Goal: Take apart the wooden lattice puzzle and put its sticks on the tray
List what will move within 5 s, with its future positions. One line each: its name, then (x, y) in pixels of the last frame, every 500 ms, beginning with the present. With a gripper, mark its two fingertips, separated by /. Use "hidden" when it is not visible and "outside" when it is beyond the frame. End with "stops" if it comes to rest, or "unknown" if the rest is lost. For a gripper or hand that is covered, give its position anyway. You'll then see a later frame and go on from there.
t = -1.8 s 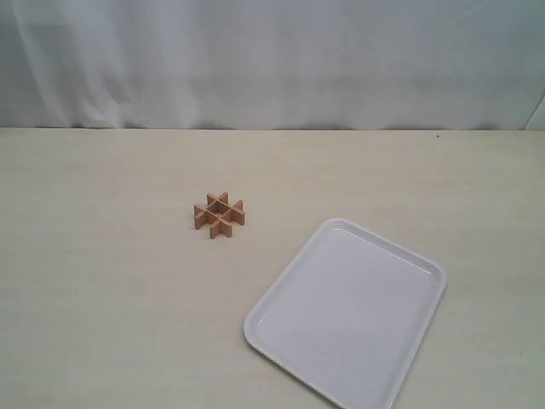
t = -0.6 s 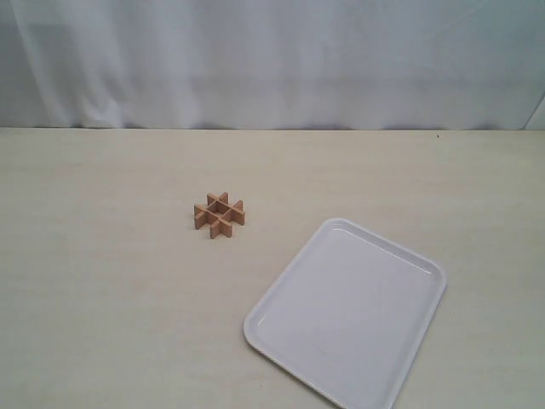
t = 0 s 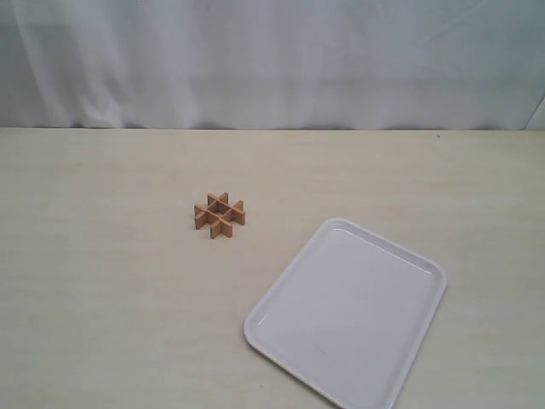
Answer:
robot's right gripper: outside outside outside (382, 94)/(384, 95) (284, 142)/(286, 141) (403, 100)/(406, 98) (326, 210)/(329, 209) (259, 193)/(276, 193) (238, 179)/(256, 179) (238, 196)/(256, 196) (228, 199)/(246, 201)

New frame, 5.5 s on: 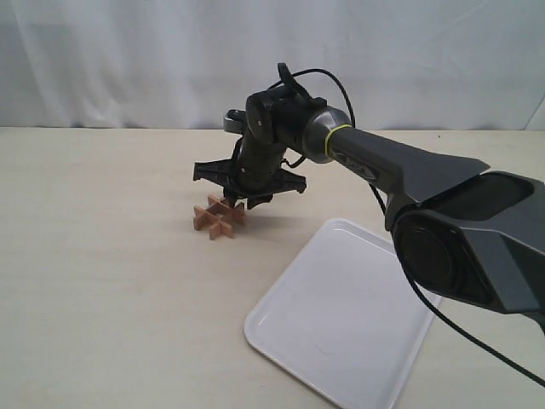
notched wooden stick: (227, 210) (231, 212) (236, 216) (244, 228) (251, 238) (250, 241) (249, 237) (250, 241) stops
notched wooden stick: (214, 222) (217, 222) (223, 229) (240, 243) (254, 254) (252, 257) (251, 252) (251, 258) stops
notched wooden stick: (227, 221) (231, 223) (238, 228) (252, 238) (264, 247) (263, 250) (261, 245) (262, 250) stops
notched wooden stick: (211, 212) (216, 213) (222, 219) (233, 235) (242, 248) (240, 251) stops
robot's right gripper: (231, 204)/(250, 206) (232, 205)/(250, 208) (245, 209)/(255, 210) (253, 217)/(257, 217) (258, 225)/(262, 225) (255, 227)/(260, 227) (255, 222)/(260, 222) (253, 227)/(263, 227) (241, 191)/(264, 183) (261, 205)/(274, 190) (294, 246)/(294, 226)

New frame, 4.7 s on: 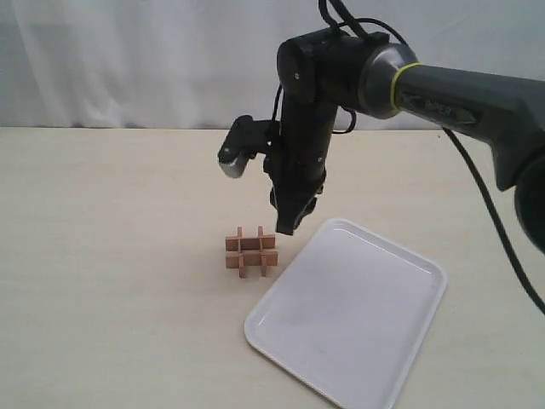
notched wooden stick: (250, 243) (250, 243) (250, 243) (250, 243) (250, 244) (252, 234) (288, 202) (332, 164) (388, 199) (386, 250) (364, 282)
robot's right gripper: (286, 225)/(292, 207) (280, 233)/(280, 213) (279, 242)/(279, 223) (269, 243)/(270, 225) (275, 252)/(275, 248) (277, 245)/(277, 241) (288, 193)/(289, 189) (344, 154)/(347, 149) (430, 229)/(432, 224) (416, 274)/(419, 269) (388, 311)/(391, 307)

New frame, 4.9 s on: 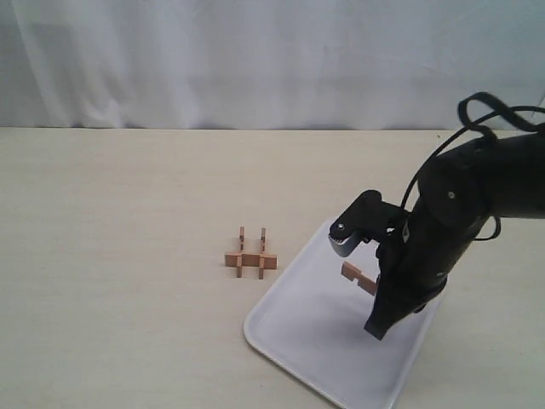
robot's right gripper: (392, 306)/(395, 302) (387, 304)/(390, 301) (381, 297)/(384, 294) (374, 302)/(390, 288) (364, 295)/(398, 268) (310, 255)/(332, 229) (278, 261)/(284, 239) (286, 274)/(289, 252) (273, 271)/(276, 251) (268, 264)/(269, 260) (268, 264)/(268, 260)

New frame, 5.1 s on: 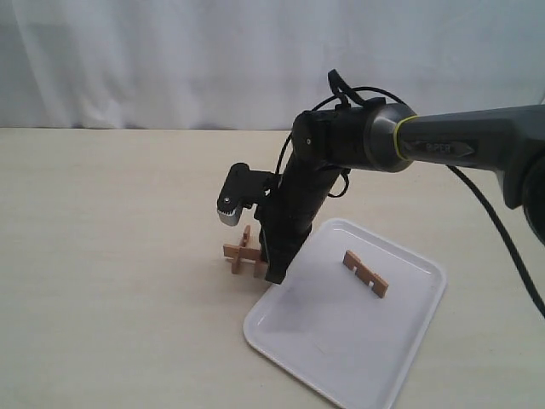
notched wooden stick: (249, 254) (249, 228) (272, 221) (321, 255) (339, 277) (343, 292) stops
robot's right gripper: (268, 262)/(269, 258) (269, 239)/(270, 235) (295, 231)/(297, 227) (344, 279)/(347, 276) (354, 285)/(358, 282) (352, 309)/(360, 304) (340, 317)/(372, 296) (327, 274)/(362, 256) (291, 241)/(328, 232) (285, 205)/(319, 198) (269, 233)/(301, 228)

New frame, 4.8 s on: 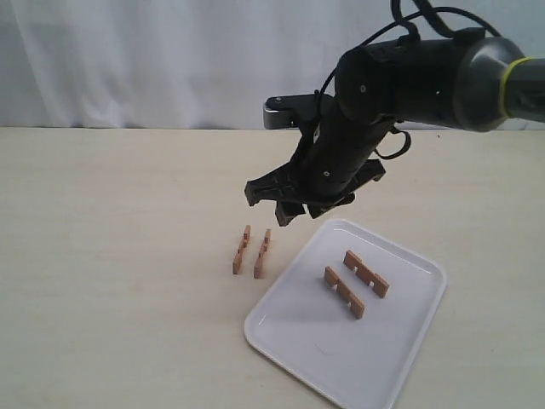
notched wooden stick: (261, 253) (261, 253) (261, 253) (263, 254) (266, 254) (269, 254) (271, 254) (271, 254) (271, 254) (274, 253) (316, 225)
robot's right gripper: (279, 221)/(311, 214) (252, 240)/(283, 236) (252, 248)/(282, 245) (252, 259)/(278, 256) (262, 257)/(267, 257) (292, 227)/(295, 227) (317, 220)/(320, 219) (263, 228)/(288, 221) (260, 256)/(287, 251) (271, 253)/(275, 253) (283, 223)/(287, 223)

